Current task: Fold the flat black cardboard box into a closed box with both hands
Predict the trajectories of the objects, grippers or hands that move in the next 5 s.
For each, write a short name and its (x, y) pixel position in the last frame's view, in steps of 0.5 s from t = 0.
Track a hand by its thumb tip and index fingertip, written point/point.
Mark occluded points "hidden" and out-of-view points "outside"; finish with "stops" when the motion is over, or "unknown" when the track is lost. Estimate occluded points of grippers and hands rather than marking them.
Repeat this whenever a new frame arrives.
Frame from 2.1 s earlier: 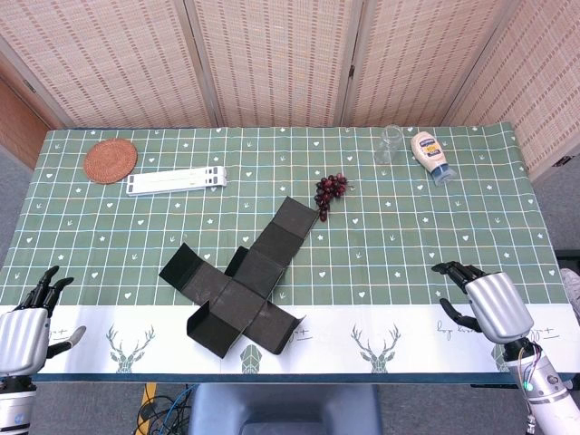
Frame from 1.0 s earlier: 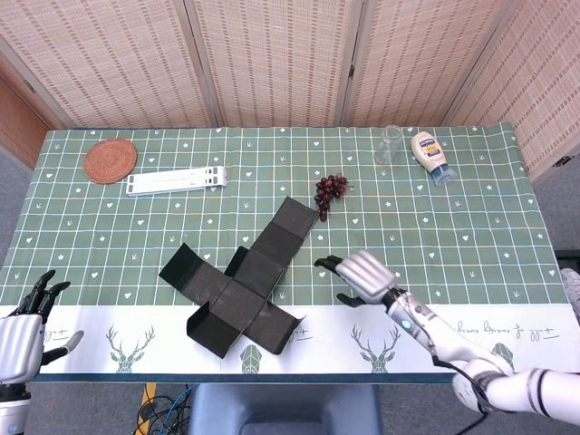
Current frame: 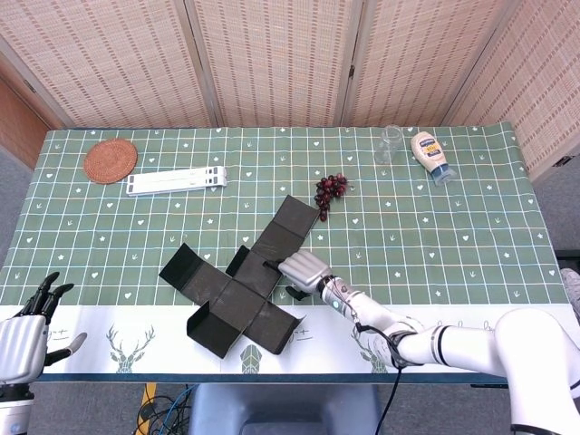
black cardboard box: (242, 284) (244, 284) (252, 286) (251, 285) (245, 283) (245, 283) (245, 283) (245, 283) (245, 283) (247, 283) (255, 274)
left hand: (86, 334)/(72, 285) (81, 337)/(68, 288) (81, 339)/(68, 289) (84, 337)/(72, 287) (84, 338)/(70, 287) (82, 339)/(67, 287) (79, 342)/(63, 289) (75, 344)/(58, 291) (73, 344)/(55, 291) (86, 320)/(79, 274) (130, 304)/(136, 251)
right hand: (286, 288)/(264, 264) (280, 288)/(266, 269) (281, 292)/(272, 270) (282, 292)/(272, 266) (288, 291)/(270, 256) (304, 288)/(274, 241) (303, 278)/(268, 238) (297, 276)/(261, 240) (294, 274)/(259, 241) (295, 276)/(262, 243) (302, 276)/(276, 236)

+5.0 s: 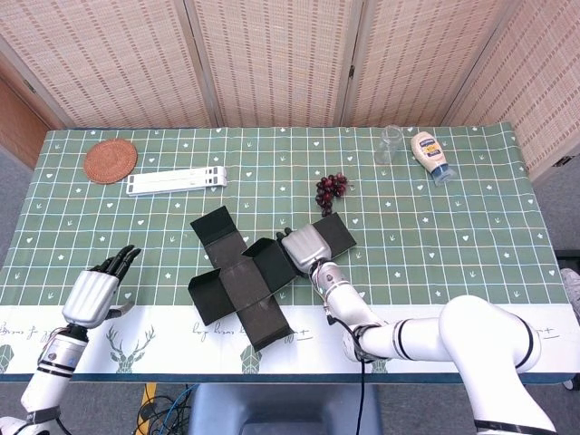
black cardboard box: (256, 274) (253, 276) (251, 279) (243, 282) (240, 284) (237, 288) (237, 289) (235, 288) (232, 288) stops
left hand: (133, 303)/(140, 249) (173, 300)/(182, 248) (204, 315)/(199, 255) (208, 316)/(200, 257) (211, 321)/(203, 261) (216, 326)/(210, 268) (219, 328)/(214, 271) (221, 330)/(216, 276) (222, 331)/(214, 281) (222, 333)/(211, 285) (221, 333)/(208, 284)
right hand: (303, 275)/(277, 236) (299, 278)/(273, 238) (290, 278)/(262, 240) (271, 281)/(242, 249) (258, 287)/(231, 260) (248, 291)/(224, 269) (245, 293)/(219, 272) (241, 294)/(215, 273) (238, 295)/(212, 275) (234, 297)/(206, 278) (238, 296)/(201, 275)

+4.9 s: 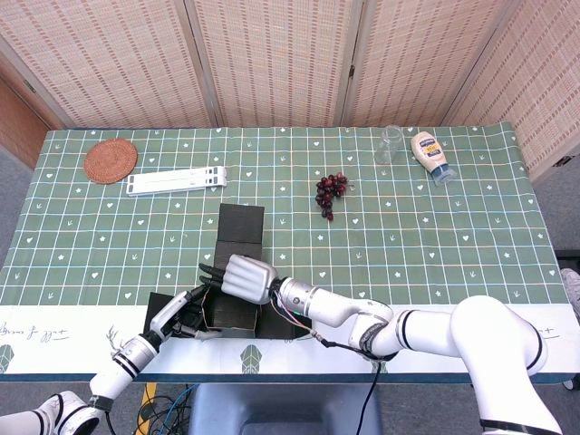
black cardboard box: (229, 291) (227, 286) (220, 273) (212, 251) (211, 245) (212, 249) (217, 260) (225, 273) (228, 280) stops
left hand: (222, 334)/(209, 285) (217, 330)/(205, 281) (208, 319)/(195, 270) (198, 300)/(182, 250) (197, 296)/(181, 247) (199, 301)/(186, 251) (204, 311)/(194, 260) (213, 322)/(207, 272) (216, 327)/(212, 278) (216, 328)/(215, 278) (217, 329)/(217, 278)
right hand: (234, 298)/(200, 278) (249, 290)/(205, 266) (288, 273)/(243, 235) (330, 277)/(299, 230) (311, 285)/(281, 242) (276, 285)/(246, 249) (255, 290)/(226, 261) (253, 301)/(220, 276) (249, 309)/(213, 289) (246, 314)/(220, 301) (246, 317)/(224, 307)

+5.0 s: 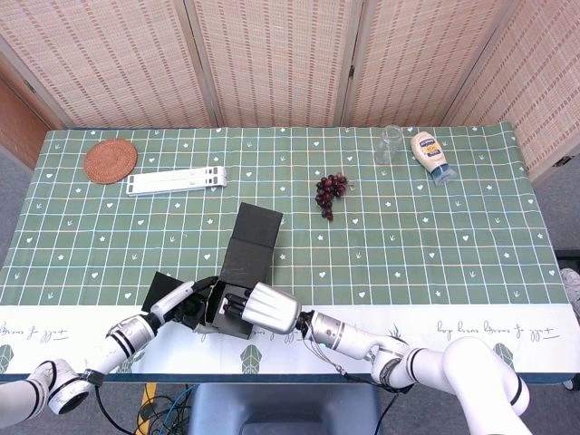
black cardboard box: (231, 281) (230, 280) (232, 281) (231, 281) (231, 280) (232, 278) (233, 278) (232, 278) (221, 276) (211, 280) (211, 280)
left hand: (217, 329)/(217, 278) (217, 330)/(217, 278) (218, 331)/(218, 279) (217, 330)/(218, 279) (217, 329)/(218, 276) (217, 325)/(218, 267) (211, 321)/(213, 261) (201, 324)/(203, 261) (193, 324)/(192, 259) stops
right hand: (246, 317)/(224, 307) (246, 321)/(227, 312) (246, 327)/(232, 320) (246, 328)/(232, 321) (248, 326)/(230, 318) (254, 316)/(223, 302) (285, 310)/(243, 282) (304, 314)/(267, 271) (275, 297)/(241, 254) (270, 305)/(242, 254) (271, 320)/(254, 265)

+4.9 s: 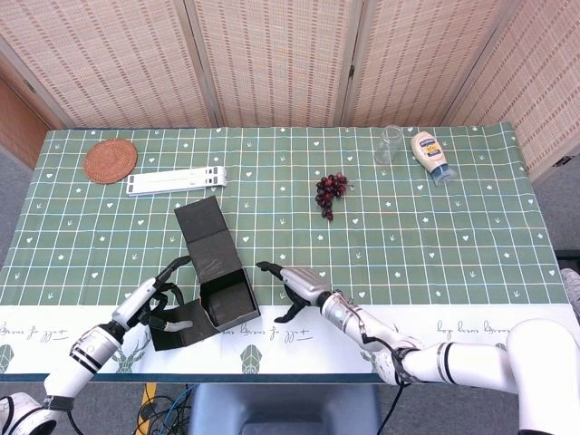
black cardboard box: (211, 280) (211, 280) (214, 269) (240, 239) (246, 231) (245, 239) (239, 244) (238, 247) (238, 252) (237, 256) (237, 258)
left hand: (192, 324)/(190, 258) (186, 321)/(182, 256) (172, 307)/(160, 240) (144, 287)/(123, 221) (154, 285)/(137, 217) (185, 292)/(170, 217) (195, 284)/(184, 222) (207, 297)/(208, 248) (213, 303)/(219, 259) (219, 309)/(228, 271) (221, 313)/(231, 280)
right hand: (275, 320)/(256, 265) (255, 323)/(244, 266) (250, 309)/(248, 261) (270, 288)/(281, 241) (273, 286)/(290, 238) (266, 295)/(280, 247) (257, 302)/(270, 252) (254, 304)/(265, 257) (255, 309)/(263, 261) (257, 313)/(263, 264) (257, 315)/(263, 266)

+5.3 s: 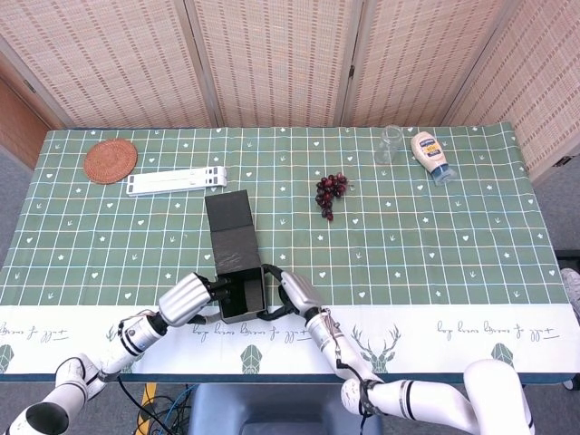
black cardboard box: (237, 258) (238, 259) (238, 259) (242, 257) (242, 250) stops
left hand: (222, 315)/(232, 284) (223, 315)/(234, 290) (222, 316)/(232, 291) (218, 313)/(228, 276) (203, 305)/(219, 261) (192, 301)/(198, 249) (203, 313)/(202, 252) (221, 314)/(217, 257) (233, 311)/(223, 259) (237, 311)/(223, 260) (233, 317)/(221, 262)
right hand: (257, 315)/(263, 266) (259, 315)/(265, 267) (259, 316)/(265, 268) (261, 315)/(267, 266) (263, 311)/(267, 259) (269, 313)/(273, 254) (294, 297)/(299, 232) (312, 282)/(321, 212) (320, 280)/(331, 214) (319, 270)/(332, 211) (312, 261)/(326, 208)

